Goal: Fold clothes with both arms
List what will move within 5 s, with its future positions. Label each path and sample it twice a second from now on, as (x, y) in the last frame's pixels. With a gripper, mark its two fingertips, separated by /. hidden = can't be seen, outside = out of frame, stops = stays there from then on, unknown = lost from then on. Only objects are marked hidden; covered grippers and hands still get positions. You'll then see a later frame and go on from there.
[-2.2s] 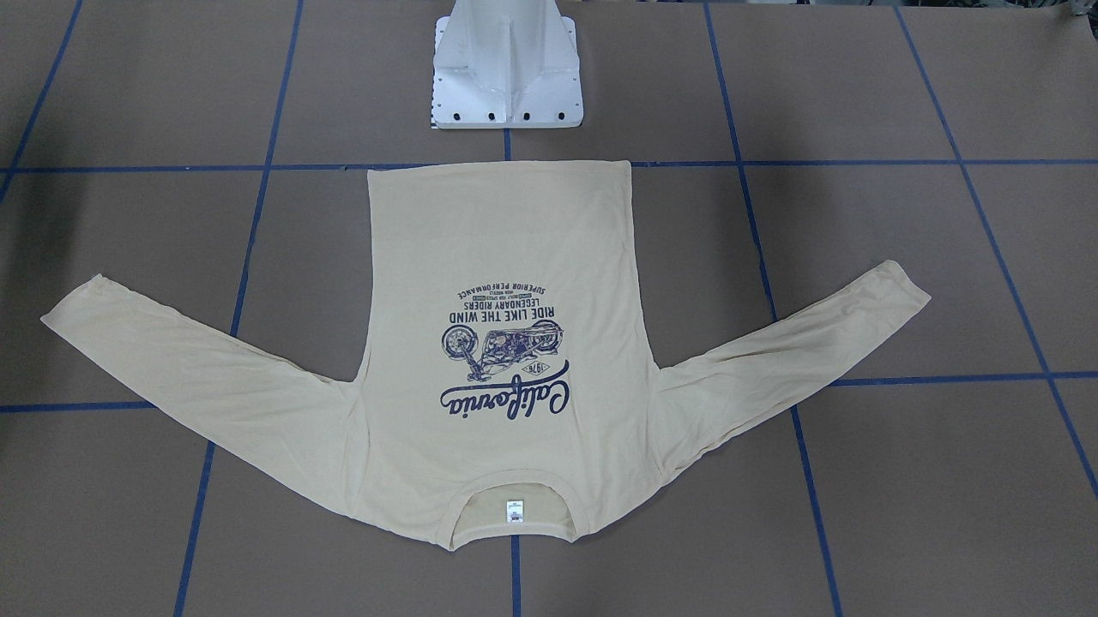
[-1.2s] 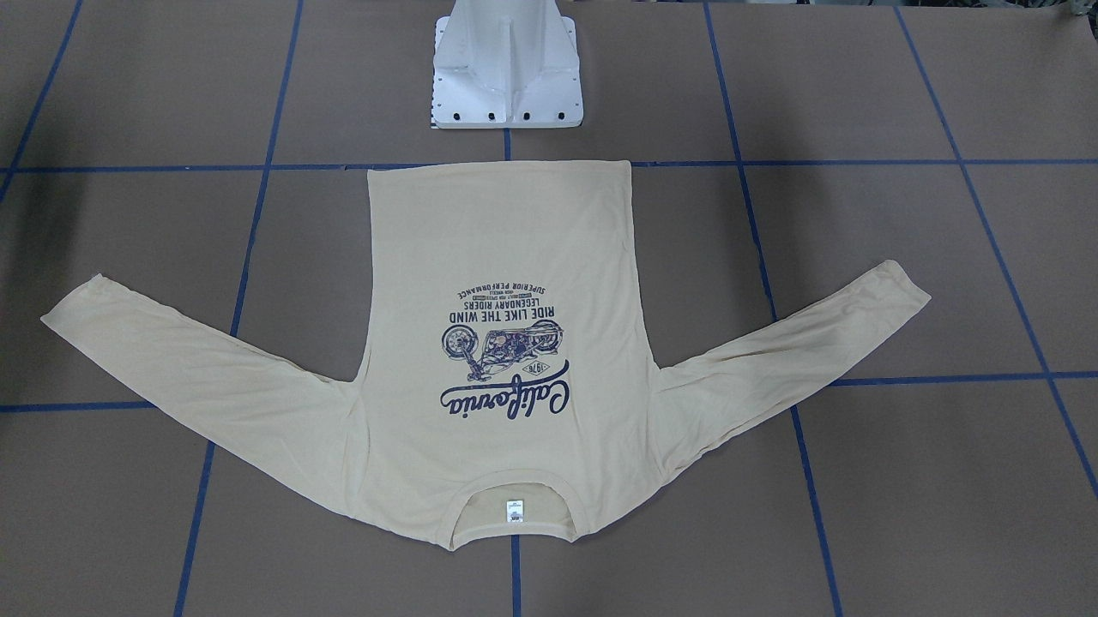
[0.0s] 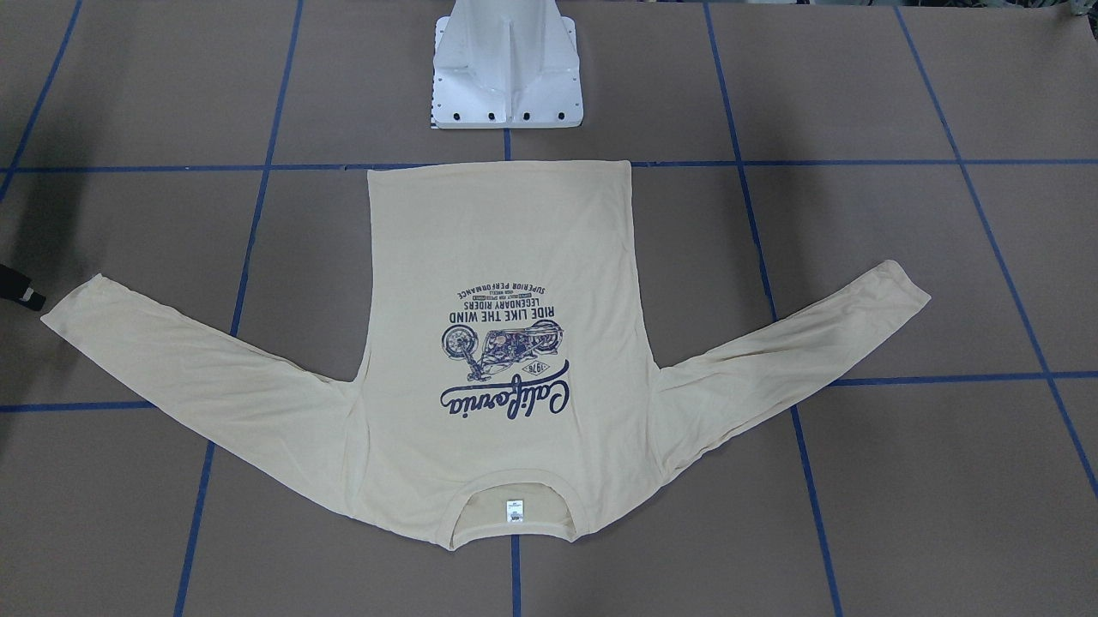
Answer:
cream long-sleeve printed shirt: (499, 360) (499, 360) (499, 360) (499, 360) (499, 360) (502, 360) (508, 361) (513, 361) (525, 362) (541, 362) (546, 360)
robot's right gripper: (40, 306)/outside (65, 317)/(18, 315) (65, 323)/(22, 320) (66, 322)/(24, 320) (67, 321)/(27, 319) (61, 322)/(43, 321) (60, 315)/(59, 315) (111, 342)/(110, 342) (316, 385)/(315, 385) (551, 392)/(549, 391) (649, 356)/(648, 356)

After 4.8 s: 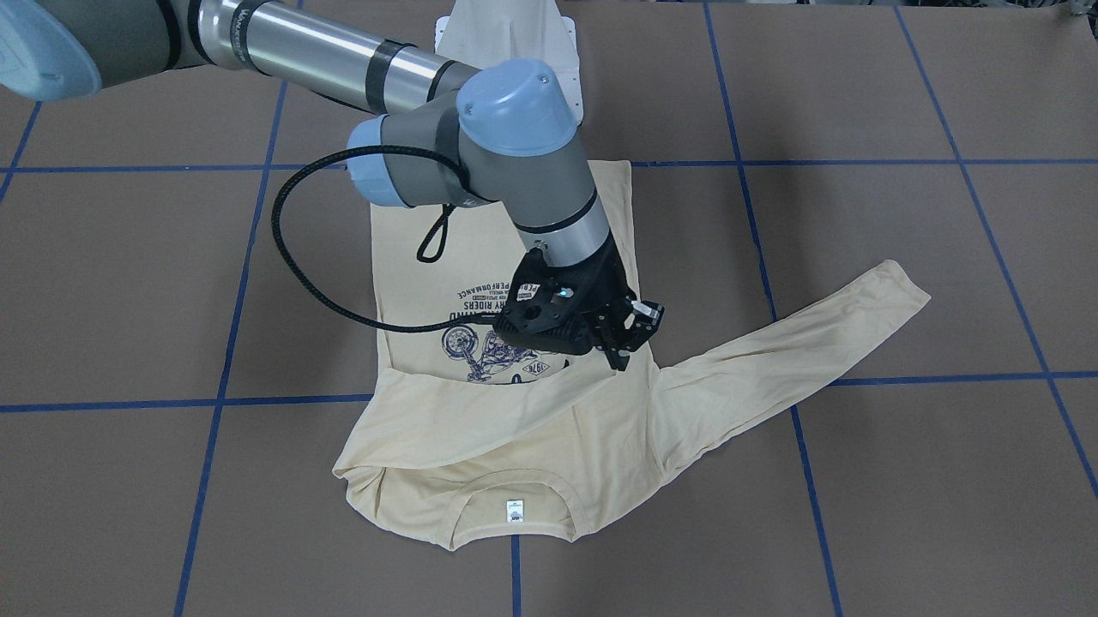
robot's left gripper: outside outside outside/(1081, 222) (1054, 260)/(997, 241) (979, 297)/(940, 286) (947, 305)/(919, 297) (942, 304)/(917, 297) (933, 301)/(912, 296) (920, 298)/(916, 296) (864, 292)/(864, 292) (684, 315)/(684, 315)
robot's right gripper: (621, 367)/(620, 366) (670, 367)/(669, 367) (710, 381)/(669, 377) (726, 367)/(651, 361) (583, 358)/(519, 354) (558, 355)/(496, 352) (557, 355)/(495, 351) (558, 354)/(496, 351) (559, 354)/(497, 351) (463, 355)/(405, 351) (231, 354)/(179, 355)

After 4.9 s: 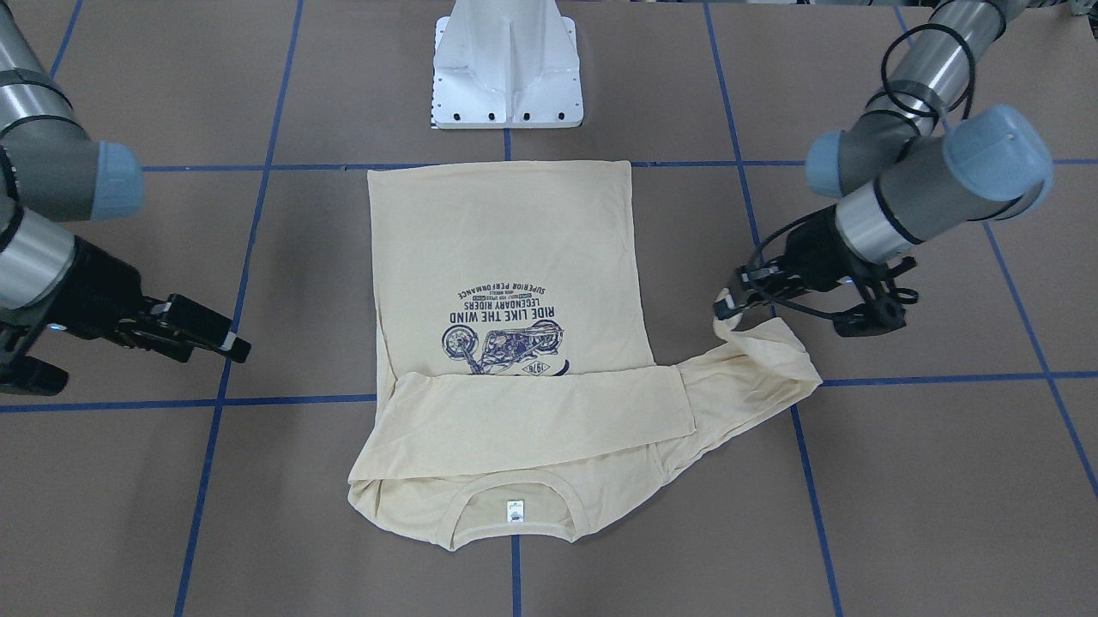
robot's left gripper: (715, 315)/(715, 315) (493, 336)/(493, 336) (402, 357)/(402, 357) (364, 361)/(364, 361) (350, 353)/(349, 353) (343, 342)/(343, 342) (354, 340)/(326, 340) (403, 309)/(339, 309) (502, 275)/(447, 269) (545, 260)/(494, 248) (548, 263)/(495, 248)
robot's right gripper: (253, 355)/(200, 356) (173, 353)/(122, 355) (170, 354)/(119, 356) (167, 354)/(116, 355) (167, 354)/(116, 355) (167, 355)/(116, 355) (167, 355)/(116, 356) (234, 338)/(185, 332) (325, 253)/(287, 238) (349, 192)/(320, 176) (369, 176)/(339, 159)

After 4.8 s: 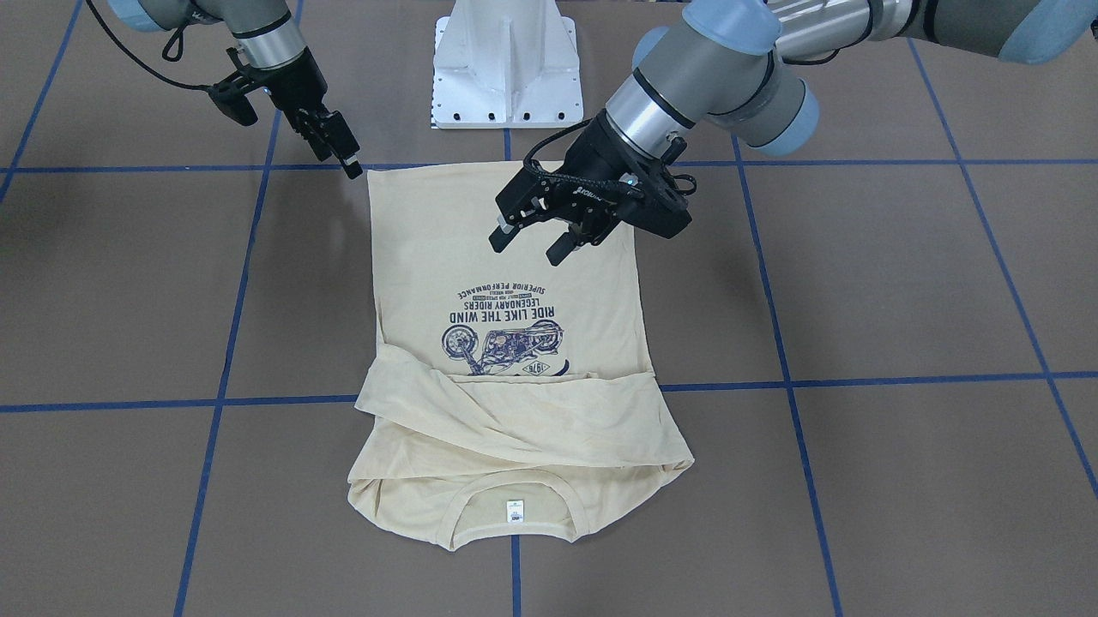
cream long-sleeve printed shirt: (511, 357) (511, 357) (511, 357) (511, 357) (511, 357) (511, 356) (510, 355) (509, 351) (504, 340) stops
robot's left gripper: (547, 262)/(495, 248) (548, 264)/(495, 249) (549, 265)/(496, 250) (549, 265)/(496, 250) (550, 267)/(497, 252) (553, 269)/(500, 254) (564, 274)/(512, 262) (611, 211)/(566, 204) (642, 171)/(601, 175) (631, 147)/(600, 154) (629, 148)/(602, 155)
robot's right gripper: (357, 177)/(328, 161) (397, 178)/(365, 161) (400, 176)/(371, 159) (382, 181)/(356, 164) (383, 180)/(359, 164) (374, 175)/(370, 173) (373, 166)/(373, 166) (366, 150)/(366, 149) (366, 136)/(366, 136) stops

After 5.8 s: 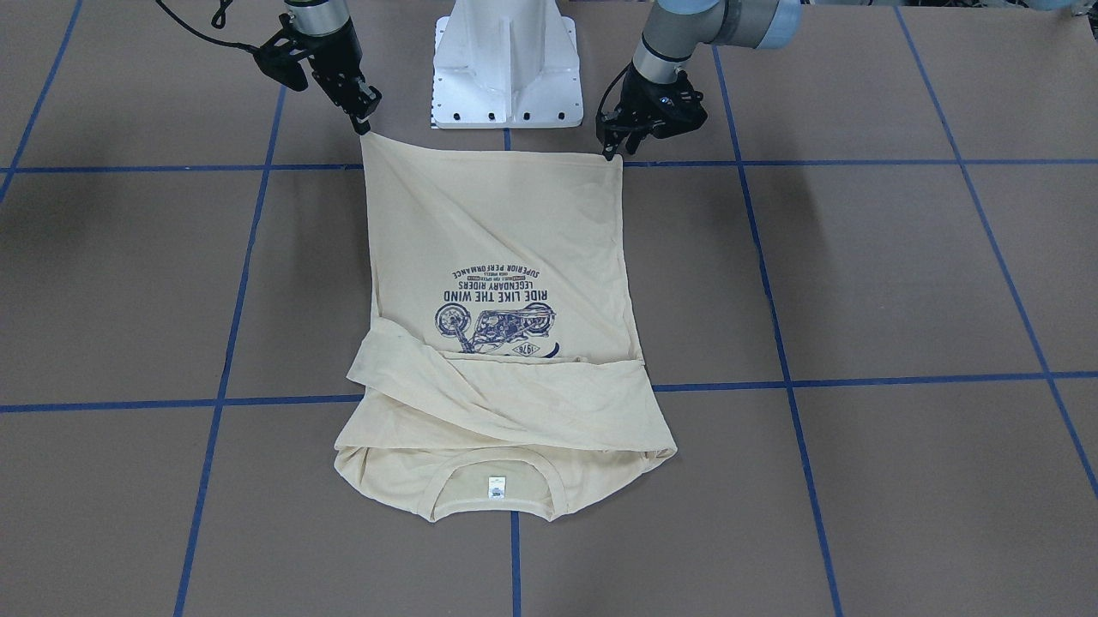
cream long-sleeve printed shirt: (501, 334) (501, 334) (501, 333) (497, 314) (494, 302) (493, 329) (492, 352) (492, 362) (492, 369) stops
robot's left gripper: (628, 154)/(605, 160) (620, 159)/(612, 161) (614, 156)/(613, 156) (619, 132)/(619, 132) (617, 95)/(617, 95) (620, 125)/(619, 125) (641, 252)/(641, 252) (663, 298)/(662, 298) (657, 350)/(657, 350) (659, 400)/(659, 400) (660, 417)/(660, 417)
robot's right gripper: (364, 133)/(364, 133) (364, 133)/(364, 133) (363, 134)/(363, 134) (369, 116)/(369, 116) (368, 97)/(367, 97) (355, 142)/(355, 142) (331, 255)/(331, 255) (309, 339)/(309, 339) (317, 386)/(317, 385) (315, 408)/(315, 407) (323, 423)/(323, 423)

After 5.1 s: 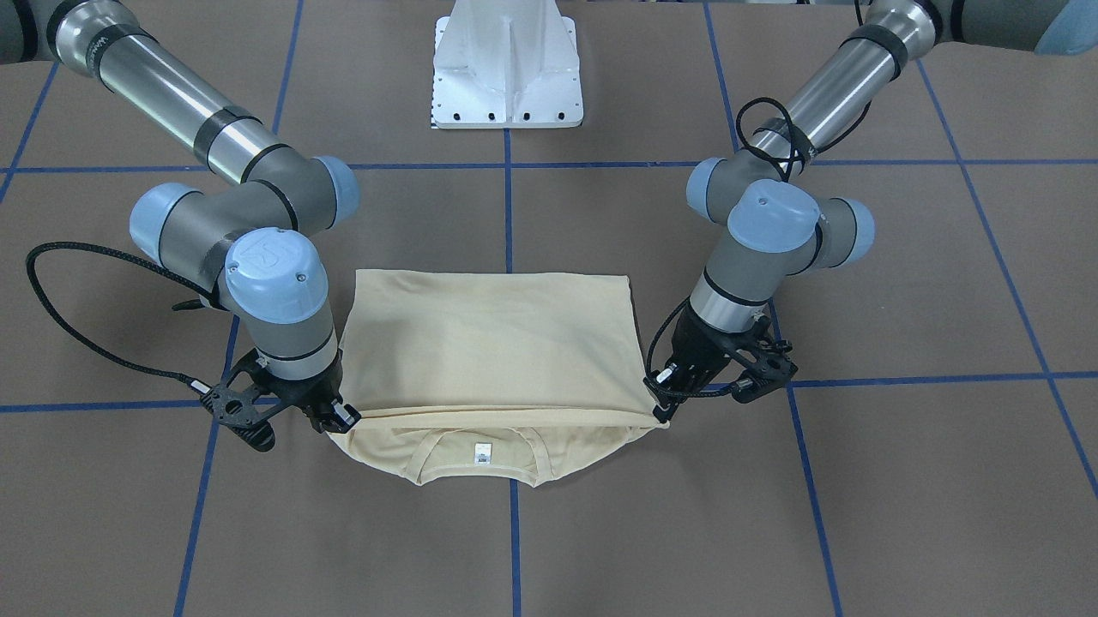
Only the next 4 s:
robot's left gripper: (660, 419)/(660, 419) (658, 423)/(656, 424) (660, 423)/(651, 427) (653, 416)/(642, 419) (663, 408)/(652, 411) (667, 395)/(656, 397) (677, 399)/(666, 401) stops
robot's right gripper: (323, 425)/(323, 425) (326, 431)/(324, 430) (359, 452)/(329, 430) (355, 412)/(317, 379) (355, 320)/(330, 290) (373, 284)/(352, 257) stops

